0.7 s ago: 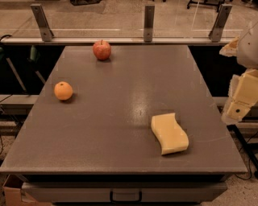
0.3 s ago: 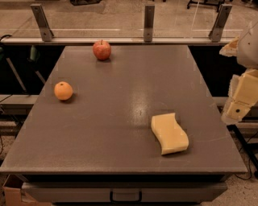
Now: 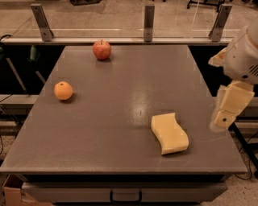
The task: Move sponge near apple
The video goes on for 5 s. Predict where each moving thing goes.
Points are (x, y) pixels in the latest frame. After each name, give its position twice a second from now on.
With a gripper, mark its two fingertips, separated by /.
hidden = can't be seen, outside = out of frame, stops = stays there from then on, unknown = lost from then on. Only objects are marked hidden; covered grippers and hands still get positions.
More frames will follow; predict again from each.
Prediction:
yellow sponge: (169, 133) (169, 133) (169, 133) (169, 132) (166, 128) (171, 112) (177, 99) (173, 91) (163, 76) (152, 64) (140, 58)
robot gripper: (216, 129)/(210, 62) (199, 147)/(193, 83) (188, 156)/(185, 98) (182, 154)/(180, 109) (173, 142)/(175, 120) (177, 124)/(179, 106) (183, 109)/(185, 94) (179, 101)/(182, 86) (168, 86)/(171, 73) (156, 74)/(159, 62) (144, 66)/(146, 56)

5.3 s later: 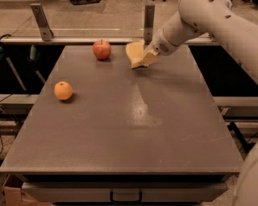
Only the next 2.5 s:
yellow sponge: (137, 54) (134, 51) (129, 51) (126, 53) (125, 55) (125, 57)
robot gripper: (139, 62)/(142, 54) (136, 59)/(139, 50) (131, 58)/(135, 48) (128, 59)/(133, 48) (128, 62)/(134, 47) (129, 64)/(135, 47)

